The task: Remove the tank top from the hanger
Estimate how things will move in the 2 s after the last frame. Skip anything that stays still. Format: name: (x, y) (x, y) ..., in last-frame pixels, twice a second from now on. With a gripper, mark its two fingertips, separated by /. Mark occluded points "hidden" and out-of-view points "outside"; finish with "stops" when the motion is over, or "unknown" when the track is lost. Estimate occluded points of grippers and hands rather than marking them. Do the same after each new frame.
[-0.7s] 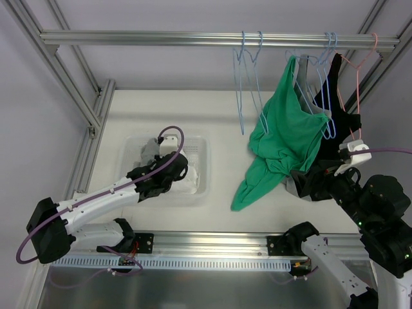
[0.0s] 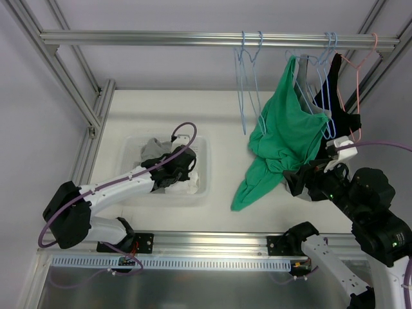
robot's left gripper: (182, 171)/(185, 171) (162, 145)/(186, 144) (101, 140)/(126, 129) (94, 171)/(120, 162) (100, 169)/(126, 160)
robot's right gripper: (284, 170)/(310, 161) (283, 169)/(308, 160) (294, 157)/(323, 156) (297, 165)/(326, 164) (295, 161)/(324, 161)

